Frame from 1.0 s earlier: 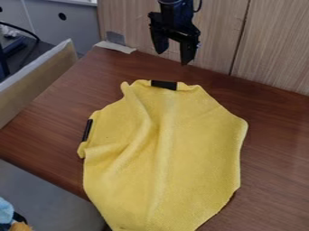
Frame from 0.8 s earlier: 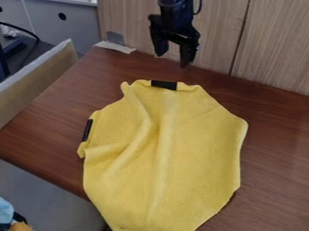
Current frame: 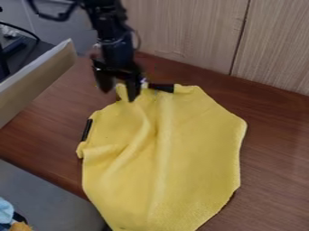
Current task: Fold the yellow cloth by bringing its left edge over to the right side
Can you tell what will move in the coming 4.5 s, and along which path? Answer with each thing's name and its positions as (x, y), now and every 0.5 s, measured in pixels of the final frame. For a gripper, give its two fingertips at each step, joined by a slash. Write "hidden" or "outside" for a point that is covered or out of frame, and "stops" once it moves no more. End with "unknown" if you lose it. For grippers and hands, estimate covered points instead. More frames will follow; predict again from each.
yellow cloth: (163, 158) (163, 158) (162, 158) (160, 157) (160, 157) (164, 158) (173, 159) (187, 157) (193, 155) (200, 153)
black robot gripper: (106, 93)/(131, 102) (79, 111)/(107, 119) (82, 116)/(100, 121) (85, 115)/(93, 117) (92, 113)/(98, 116) (111, 106)/(118, 110) (157, 84)/(163, 87) (200, 95)/(206, 99) (212, 104)/(220, 109) (223, 113)/(233, 120)

